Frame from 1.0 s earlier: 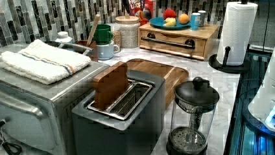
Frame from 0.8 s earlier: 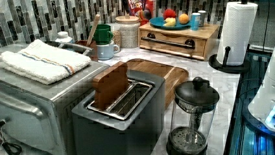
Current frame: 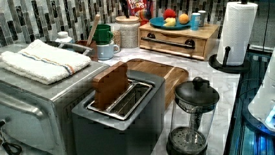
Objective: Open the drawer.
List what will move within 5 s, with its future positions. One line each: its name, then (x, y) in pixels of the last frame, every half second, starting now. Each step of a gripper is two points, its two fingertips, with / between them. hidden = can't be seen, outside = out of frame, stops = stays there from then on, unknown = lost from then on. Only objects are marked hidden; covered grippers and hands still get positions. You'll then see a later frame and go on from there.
black robot gripper: (128, 18)/(141, 11) (146, 29)/(160, 22) (161, 30)/(173, 24) (163, 24)/(173, 17) (162, 21)/(169, 14) (159, 24)/(167, 15) (164, 34)/(171, 26) (168, 44)/(174, 36) (172, 54)/(178, 44) (167, 53)/(174, 43) (161, 53)/(169, 43)

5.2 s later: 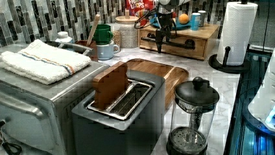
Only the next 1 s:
black robot gripper: (159, 53)/(168, 43) (154, 52)/(165, 43) (147, 55)/(159, 45)

